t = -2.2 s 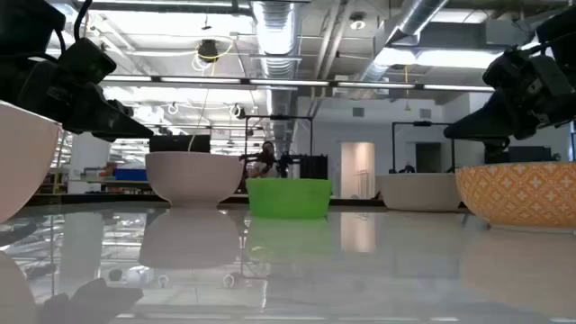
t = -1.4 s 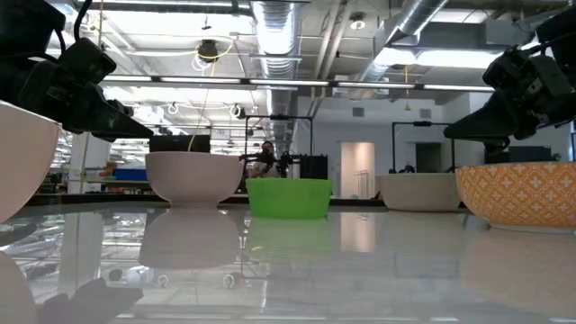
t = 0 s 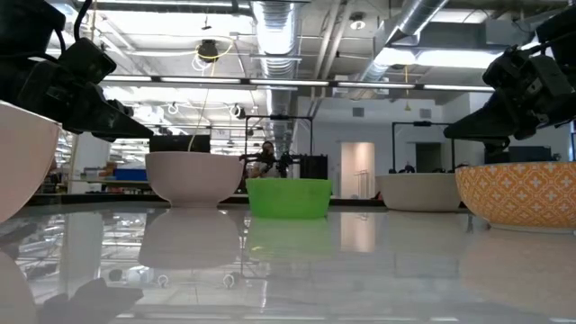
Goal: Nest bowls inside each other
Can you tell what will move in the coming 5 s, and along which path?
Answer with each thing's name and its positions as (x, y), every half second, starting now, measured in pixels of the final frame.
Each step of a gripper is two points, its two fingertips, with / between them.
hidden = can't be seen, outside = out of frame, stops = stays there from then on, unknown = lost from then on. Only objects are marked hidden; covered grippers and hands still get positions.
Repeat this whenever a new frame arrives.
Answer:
pale peach bowl: (13, 164) (13, 164) (13, 164) (13, 164) (13, 164) (13, 164) (15, 164) (28, 138) (96, 94) (200, 95) (193, 136)
robot's left gripper: (152, 133)/(147, 130) (153, 133)/(148, 130) (164, 109)/(163, 100) (167, 47)/(169, 41) (166, 71)/(167, 67) (167, 66)/(168, 61) (165, 78)/(164, 73) (165, 78)/(164, 73) (165, 78)/(164, 73) (165, 77)/(165, 71) (166, 74)/(166, 68)
robot's right gripper: (446, 137)/(445, 138) (446, 137)/(445, 138) (432, 82)/(432, 83) (401, 57)/(400, 63) (296, 23)/(295, 40) (136, 78)/(153, 94) (8, 120)/(58, 145) (16, 159)/(39, 168) (121, 29)/(121, 29) (230, 106)/(230, 106) (221, 130)/(221, 130)

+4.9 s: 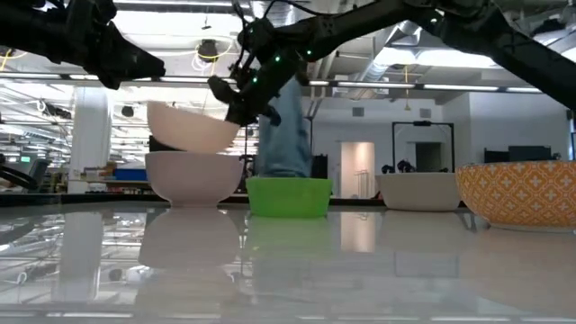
pale peach bowl: (192, 129) (195, 157) (194, 170) (194, 172) (194, 168) stops
beige bowl: (421, 192) (421, 192) (421, 192) (421, 192) (421, 192) (421, 192) (421, 192) (421, 192) (420, 192) (412, 192) (383, 165)
robot's right gripper: (221, 128)/(221, 128) (225, 155)/(226, 155) (221, 156)/(228, 157) (216, 132)/(230, 135) (219, 153)/(232, 152) (219, 148)/(232, 146) (310, 121)/(320, 119) (410, 154)/(421, 150) (439, 169)/(453, 170) (434, 193)/(448, 192) (422, 182)/(423, 182)

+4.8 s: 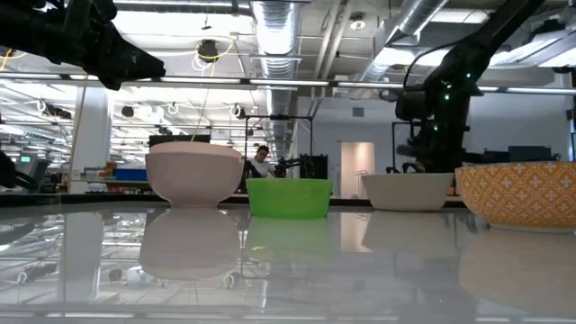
beige bowl: (408, 192) (346, 124) (256, 103) (230, 110) (205, 117) (201, 122) (198, 144) (195, 165) stops
robot's right gripper: (437, 201)/(440, 201) (364, 131)/(364, 131) (276, 112)/(276, 112) (222, 127)/(222, 127) (225, 133)/(225, 133) (223, 136)/(223, 136) (222, 136)/(227, 139) (220, 125)/(231, 132) (214, 128)/(224, 139) (281, 97)/(289, 106) (379, 53)/(378, 67)

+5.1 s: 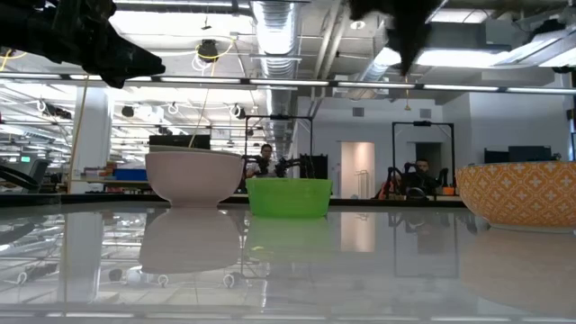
orange patterned bowl: (527, 195) (527, 195) (527, 195) (527, 195) (468, 146) (335, 43) (267, 67) (208, 98) (197, 125) (198, 140) (197, 149)
robot's right gripper: (403, 62)/(402, 75) (505, 136)/(511, 146) (516, 172)/(518, 176) (526, 201)/(525, 201) (469, 159)/(470, 159) (344, 64)/(344, 65) (267, 78)/(268, 78) (223, 114)/(224, 114) (213, 133)/(213, 133) (218, 155)/(218, 155) (219, 154)/(221, 155)

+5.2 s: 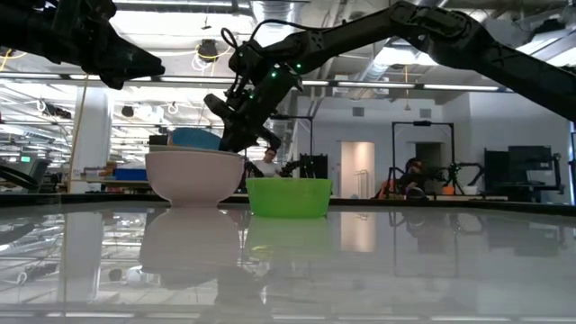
orange patterned bowl: (197, 151) (198, 164) hidden hidden hidden hidden hidden hidden hidden hidden hidden
green plastic bowl: (289, 197) (289, 197) (289, 197) (289, 197) (289, 197) (274, 173) (259, 146) (235, 115) (211, 99) (212, 130) (205, 142)
robot's right gripper: (217, 153)/(221, 155) (213, 149)/(224, 154) (234, 124)/(248, 133) (285, 116)/(295, 123) (307, 167)/(319, 165) (305, 202)/(317, 202) (308, 192)/(309, 192) (241, 109)/(241, 109) (226, 108)/(226, 108) (227, 140)/(227, 140) (220, 147)/(222, 148)

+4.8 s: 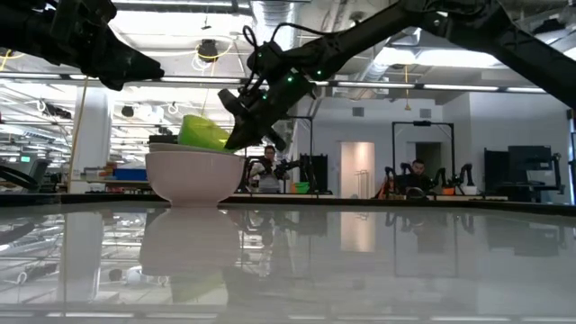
green plastic bowl: (205, 139) (204, 148) (202, 157) stops
robot's left gripper: (165, 74)/(163, 69) (165, 74)/(163, 69) (165, 74)/(163, 69) (165, 73)/(163, 67) (165, 73)/(163, 67) (164, 78)/(163, 72) (164, 80)/(163, 74) (160, 99)/(158, 93) (166, 64)/(162, 57) (156, 71)/(159, 61) (147, 106)/(150, 102)
robot's right gripper: (222, 149)/(223, 149) (220, 146)/(227, 150) (225, 133)/(237, 141) (255, 66)/(262, 78) (359, 9)/(355, 22) (427, 66)/(420, 79) (456, 87)/(446, 100) (458, 92)/(448, 105) stops

